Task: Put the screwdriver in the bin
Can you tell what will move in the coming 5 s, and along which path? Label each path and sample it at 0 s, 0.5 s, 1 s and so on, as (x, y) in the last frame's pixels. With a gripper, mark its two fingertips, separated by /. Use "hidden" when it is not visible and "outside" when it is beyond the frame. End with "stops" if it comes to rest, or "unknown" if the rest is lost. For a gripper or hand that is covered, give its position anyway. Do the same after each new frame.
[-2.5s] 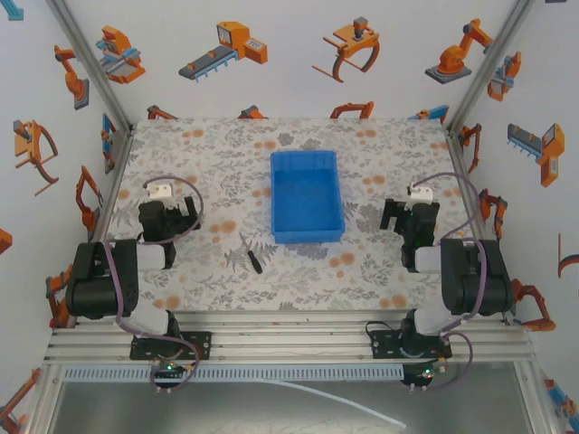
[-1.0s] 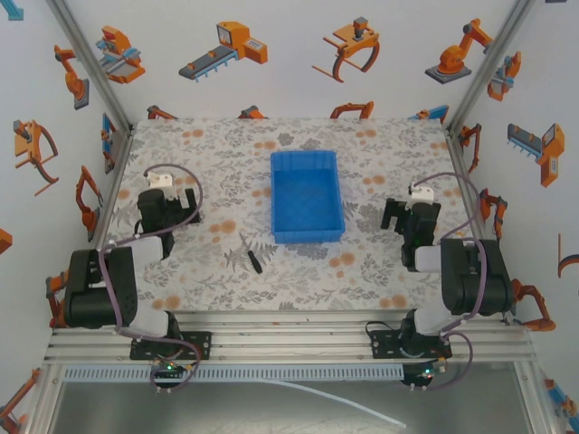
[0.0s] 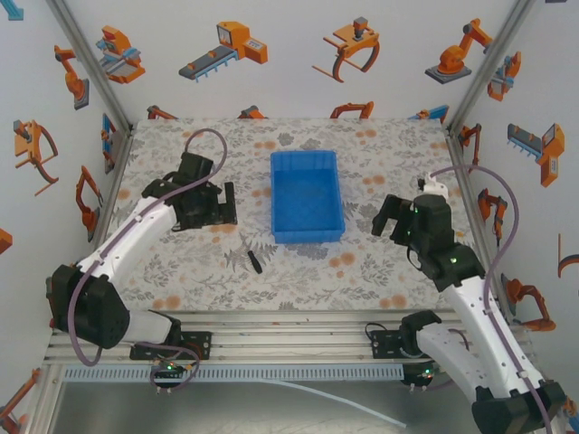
black-handled screwdriver: (252, 256) (252, 256) (252, 256) (252, 256) (248, 256) (244, 250) (240, 241) (240, 220) (256, 200) (281, 199) (307, 203)
left gripper: (187, 185)/(229, 184) (205, 208)/(247, 201) (218, 229)/(260, 220) (225, 242)/(265, 235) (235, 246)/(256, 243) (240, 241)/(247, 240) (237, 231)/(244, 231) (238, 210)/(245, 211) (254, 190)/(261, 192) (279, 190)/(286, 192) (306, 194)/(313, 197)
right gripper: (391, 196)/(432, 211) (396, 212)/(435, 229) (398, 221)/(435, 239) (396, 223)/(434, 241) (396, 224)/(434, 243) (390, 223)/(428, 241) (379, 218)/(418, 235) (365, 215)/(404, 227) (360, 215)/(401, 225) (362, 217)/(402, 227) (364, 220)/(404, 230)

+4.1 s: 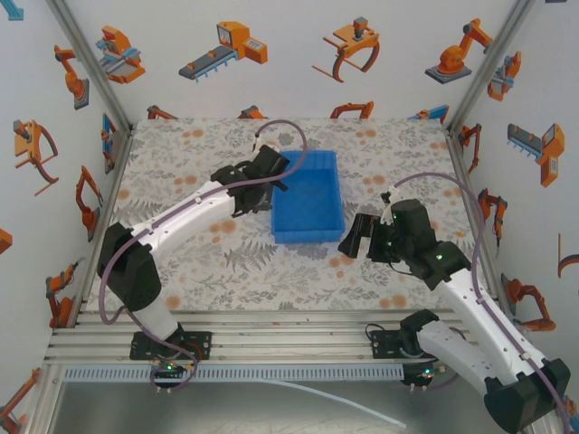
black-handled screwdriver: (260, 196) (286, 200) (307, 205) (308, 214) stops
left gripper: (258, 186)/(265, 188) (284, 191)/(292, 193) (306, 196)/(313, 199) (308, 206)/(314, 210) (306, 205)/(317, 210) (304, 203)/(321, 211) (304, 183)/(329, 196) (292, 158)/(327, 176) (230, 148)/(269, 158) (156, 183)/(197, 181) (145, 206)/(183, 199)
right gripper: (360, 215)/(401, 225) (362, 218)/(402, 228) (364, 220)/(404, 230) (364, 220)/(404, 230) (364, 220)/(404, 230) (364, 220)/(404, 230) (365, 220)/(405, 230) (365, 215)/(405, 223) (361, 192)/(405, 196) (367, 181)/(419, 186) (382, 196)/(432, 202)

